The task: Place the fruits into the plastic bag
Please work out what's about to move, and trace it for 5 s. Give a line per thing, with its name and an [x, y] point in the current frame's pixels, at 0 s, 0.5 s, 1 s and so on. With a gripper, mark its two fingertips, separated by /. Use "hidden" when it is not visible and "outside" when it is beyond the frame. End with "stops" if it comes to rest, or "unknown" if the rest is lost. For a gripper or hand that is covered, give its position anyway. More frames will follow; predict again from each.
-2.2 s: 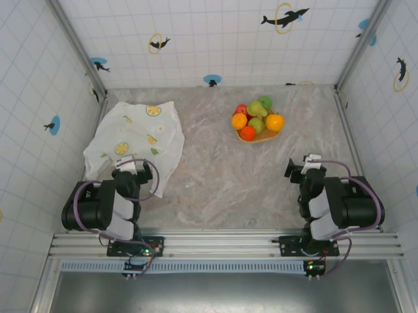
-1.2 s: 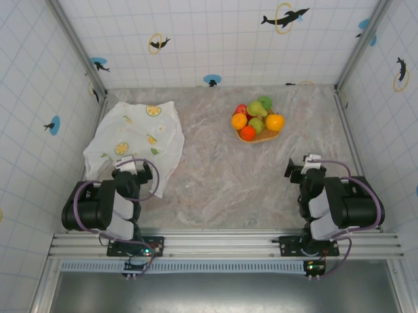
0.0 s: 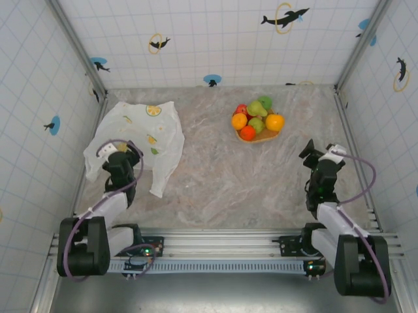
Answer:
white plastic bag with lemon print: [137, 141] [144, 140] [151, 140] [162, 140] [172, 142] [172, 141] [167, 140] [165, 139] [170, 143] [169, 146] [166, 146]
robot's left gripper: [113, 156]/[130, 142] [139, 165]/[154, 152] [186, 168]/[197, 162] [189, 146]/[207, 148] [182, 146]/[201, 155] [186, 143]/[201, 151] [189, 145]/[193, 147] [186, 140]/[186, 140] [190, 133]/[190, 133] [190, 140]/[190, 140] [180, 147]/[192, 151]
robot's right gripper: [311, 140]/[333, 151] [268, 143]/[288, 148] [251, 154]/[271, 155] [249, 159]/[270, 159] [245, 162]/[266, 162] [250, 165]/[271, 165] [250, 165]/[270, 166] [250, 166]/[270, 167] [231, 164]/[249, 160] [219, 143]/[227, 140] [218, 139]/[218, 139]

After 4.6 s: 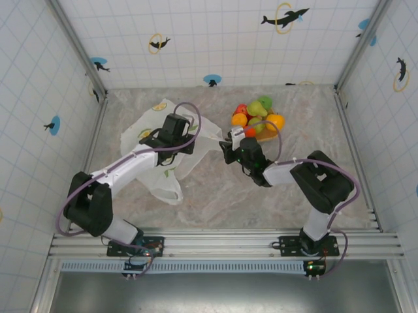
white plastic bag with lemon print: [168, 146] [166, 146] [165, 148] [177, 148] [179, 145] [177, 142] [179, 142] [182, 142] stops
robot's left gripper: [189, 140]/[189, 140] [180, 147]/[194, 151] [170, 144]/[187, 150] [190, 144]/[190, 144] [194, 131]/[194, 131] [178, 125]/[178, 125] [182, 120]/[182, 120] [184, 127]/[184, 127] stops
robot's right gripper: [220, 142]/[225, 140] [218, 138]/[218, 138] [217, 141]/[217, 141] [223, 134]/[225, 134] [225, 128]/[245, 122] [250, 130]/[273, 125] [265, 115]/[288, 113] [267, 117]/[288, 119] [266, 118]/[285, 120] [267, 119]/[283, 121] [273, 115]/[289, 117]

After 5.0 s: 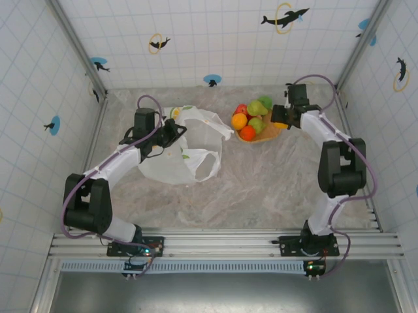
white plastic bag with lemon print: [183, 144] [185, 145] [187, 146] [189, 147] [191, 148] [190, 150] [189, 152] [188, 153] [186, 155] [183, 156] [183, 157]
large yellow-orange fruit: [281, 119] [250, 153] [234, 150] [219, 148] [204, 145] hidden hidden hidden hidden hidden hidden
robot's left gripper: [186, 129]/[186, 129] [188, 129]/[188, 129] [192, 128]/[192, 128] [203, 131]/[203, 131] [206, 133]/[206, 133] [206, 133]/[206, 133] [206, 133]/[206, 133] [200, 138]/[200, 138] [198, 146]/[198, 146] [195, 141]/[195, 141] [195, 142]/[195, 142]
robot's right gripper: [273, 115]/[289, 117] [241, 152]/[256, 149] [222, 156]/[236, 150] [208, 141]/[222, 140] [202, 136]/[214, 142] [190, 139]/[201, 147] [193, 144]/[204, 151] [210, 149]/[225, 150] [224, 148]/[242, 145] [251, 138]/[271, 136] [244, 132]/[264, 133]

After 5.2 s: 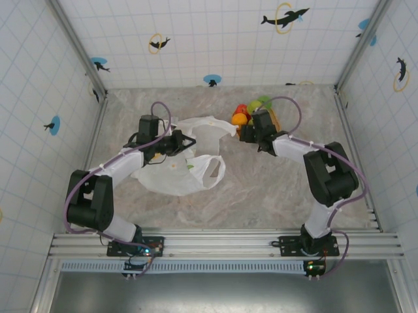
white plastic bag with lemon print: [183, 157] [183, 156] [183, 156] [183, 156] [184, 156] [188, 159] [193, 162] stops
red-orange tangerine: [248, 133] hidden hidden hidden [244, 150] [236, 153] [225, 156] hidden hidden hidden hidden
robot's left gripper: [195, 142]/[195, 142] [195, 142]/[195, 142] [195, 142]/[195, 142] [195, 142]/[195, 142] [196, 141]/[196, 141] [209, 146]/[209, 146] stops
robot's right gripper: [242, 130]/[261, 132] [239, 132]/[257, 132] [242, 133]/[256, 133] [248, 132]/[261, 133] [242, 148]/[253, 147] [228, 155]/[237, 151] [219, 161]/[228, 157] [201, 164]/[211, 163] [192, 164]/[202, 164] [212, 168]/[225, 166] [226, 173]/[239, 174]

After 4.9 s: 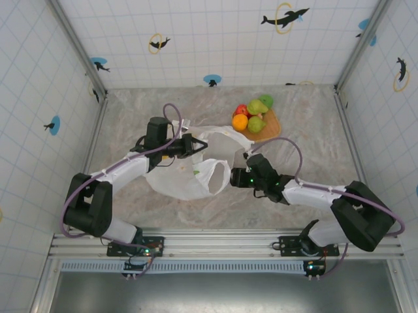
white plastic bag with lemon print: [192, 161] [192, 161] [193, 158] [193, 155] stops
robot's left gripper: [207, 146]/[207, 146] [207, 146]/[207, 146] [201, 144]/[201, 144] [189, 132]/[189, 132] [187, 135]/[187, 135] [185, 133]/[185, 133] [184, 133]/[184, 133] [185, 135]/[185, 135] stops
robot's right gripper: [227, 174]/[240, 174] [227, 172]/[235, 174] [228, 163]/[228, 163] [221, 148]/[221, 148] [220, 158]/[234, 154] [245, 142]/[264, 136] [256, 124]/[277, 119] [251, 111]/[269, 100] [250, 112]/[265, 99] [249, 111]/[262, 98] [249, 113]/[260, 101]

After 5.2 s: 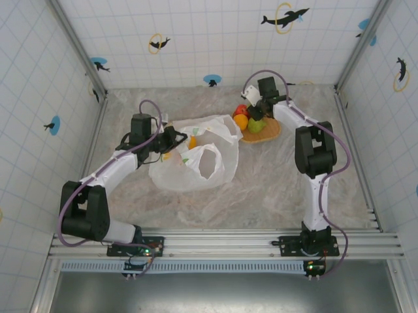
green pear: hidden hidden hidden hidden hidden [208, 153] [200, 167] [197, 178] stops
robot's right gripper: [250, 112]/[259, 102] [249, 111]/[259, 101] [256, 127]/[268, 119] [233, 167]/[243, 159] [211, 159]/[222, 152] [197, 155]/[208, 152] [188, 159]/[199, 158] [189, 159]/[200, 157] [211, 166]/[224, 160] [231, 167]/[244, 159] [258, 135]/[278, 131]

